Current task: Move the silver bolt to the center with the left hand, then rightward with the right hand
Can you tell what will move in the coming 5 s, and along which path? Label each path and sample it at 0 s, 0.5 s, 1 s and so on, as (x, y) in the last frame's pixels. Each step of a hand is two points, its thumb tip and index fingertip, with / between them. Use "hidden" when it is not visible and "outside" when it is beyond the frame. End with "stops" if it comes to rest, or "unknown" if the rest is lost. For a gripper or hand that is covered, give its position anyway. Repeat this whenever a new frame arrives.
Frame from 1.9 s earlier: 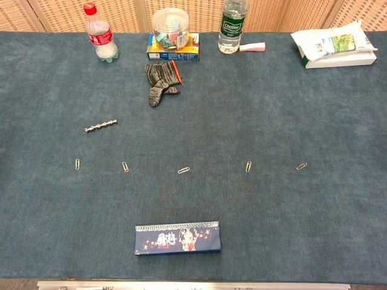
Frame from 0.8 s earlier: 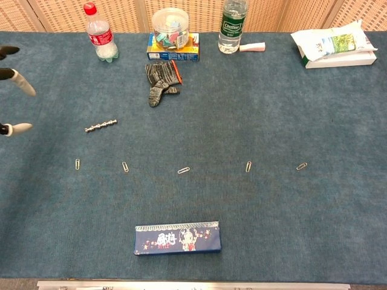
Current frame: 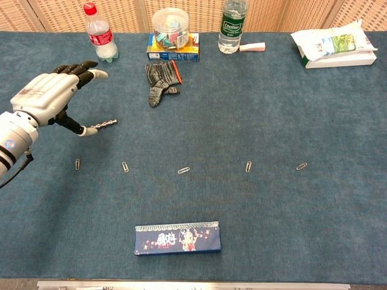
left robot hand: (96, 130)/(107, 76) (102, 128)/(111, 75) (100, 132)/(109, 82) (99, 132)/(107, 83) (94, 132)/(103, 84) (91, 132)/(99, 85) (86, 120)/(92, 72) (99, 128)/(109, 92) (102, 130)/(106, 111) (103, 132)/(106, 119) (105, 130)/(108, 122)

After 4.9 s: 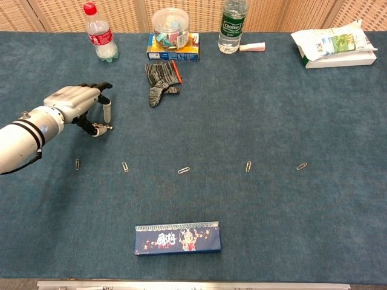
silver bolt: (97, 125) (97, 125) (97, 125) (97, 125) (98, 125) (97, 126) (90, 131) (89, 149) (89, 157) (89, 159) (103, 159)
metal paper clip: (77, 164) (77, 164) (77, 164) (77, 164) (77, 164) (77, 164) (77, 164) (77, 164) (77, 164) (79, 161) (93, 160)
left robot hand: (105, 129)/(108, 121) (106, 131)/(108, 123) (106, 131)/(108, 125) (106, 131)/(107, 126) (107, 130)/(108, 125) (107, 129)/(107, 124) (99, 134)/(99, 128) (98, 152)/(98, 146) (97, 160)/(96, 154) (98, 162)/(97, 155) (111, 162)/(110, 156)

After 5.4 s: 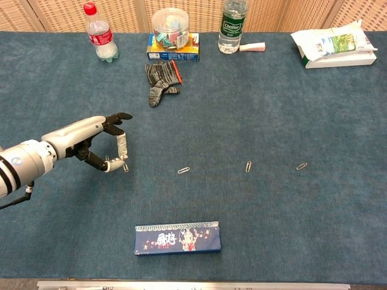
silver bolt: (117, 159) (133, 163) (135, 163) (144, 153) (162, 143) (186, 135) (202, 125) (218, 125) (231, 132) stops
metal paper clip: (108, 161) (124, 164) (126, 163) (134, 153) (151, 144) (175, 138) (190, 128) (204, 126) (215, 130) stops
metal paper clip: (125, 167) (125, 167) (126, 165) (134, 154) (151, 145) (175, 138) (190, 129) (204, 127) (215, 131) stops
left robot hand: (123, 162)/(123, 156) (140, 166)/(140, 159) (142, 166)/(142, 160) (151, 156)/(151, 149) (169, 146)/(169, 139) (193, 138)/(193, 131) (209, 128)/(209, 122) (219, 120)/(224, 100) (209, 115)/(223, 69) (146, 108)/(162, 55) (44, 116)/(55, 62)

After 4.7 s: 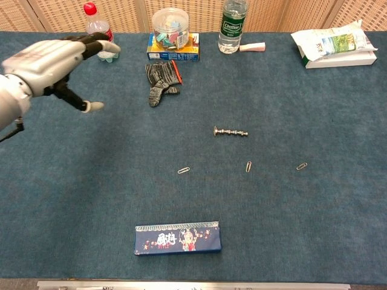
left robot hand: (103, 105)/(119, 50) (5, 124)/(13, 70) outside outside outside outside outside outside outside outside outside
right robot hand: outside outside outside (291, 117)/(289, 90) (270, 128)/(267, 105) (268, 130)/(265, 109) (259, 135)/(255, 115) (256, 136)/(253, 116) (251, 137)/(248, 121) (247, 139)/(244, 126) (245, 137)/(242, 128)

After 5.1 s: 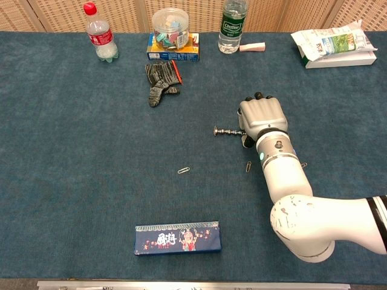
silver bolt: (231, 132) (231, 132) (231, 132) (231, 132) (231, 132) (231, 132) (234, 129) (239, 126) (243, 126) (249, 132) (262, 144)
metal paper clip: (215, 130) (215, 130) (215, 130) (215, 130) (215, 131) (215, 132) (219, 131) (224, 130) (229, 130) (234, 136) (246, 148)
metal paper clip: (215, 131) (215, 131) (215, 131) (215, 131) (215, 131) (215, 132) (219, 132) (224, 131) (230, 132) (235, 138) (246, 150)
right robot hand: (244, 137)/(242, 128) (243, 137)/(241, 129) (241, 137)/(239, 129) (241, 137)/(239, 129) (241, 136)/(239, 130) (241, 136)/(239, 129) (244, 131)/(242, 125) (248, 127)/(246, 121) (252, 126)/(250, 120) (259, 132)/(256, 126) (273, 145)/(270, 138)

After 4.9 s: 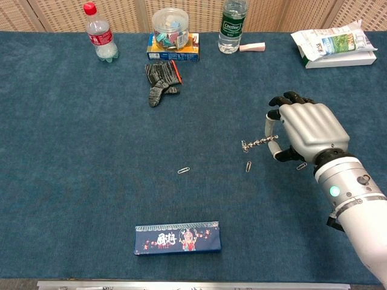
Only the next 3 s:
silver bolt: (261, 142) (267, 152) (265, 154) (267, 146) (287, 112) (291, 104) (285, 110)
metal paper clip: (244, 146) (251, 156) (250, 159) (252, 150) (271, 117) (289, 100) (291, 99)
metal paper clip: (245, 147) (252, 158) (251, 160) (253, 152) (272, 119) (290, 100) (291, 100)
metal paper clip: (249, 167) (249, 167) (249, 165) (252, 155) (271, 122) (288, 101) (290, 98)
right robot hand: (272, 143)/(268, 136) (277, 153)/(274, 147) (274, 155)/(272, 149) (277, 146)/(274, 140) (297, 112)/(295, 106) (313, 85)/(313, 54) outside

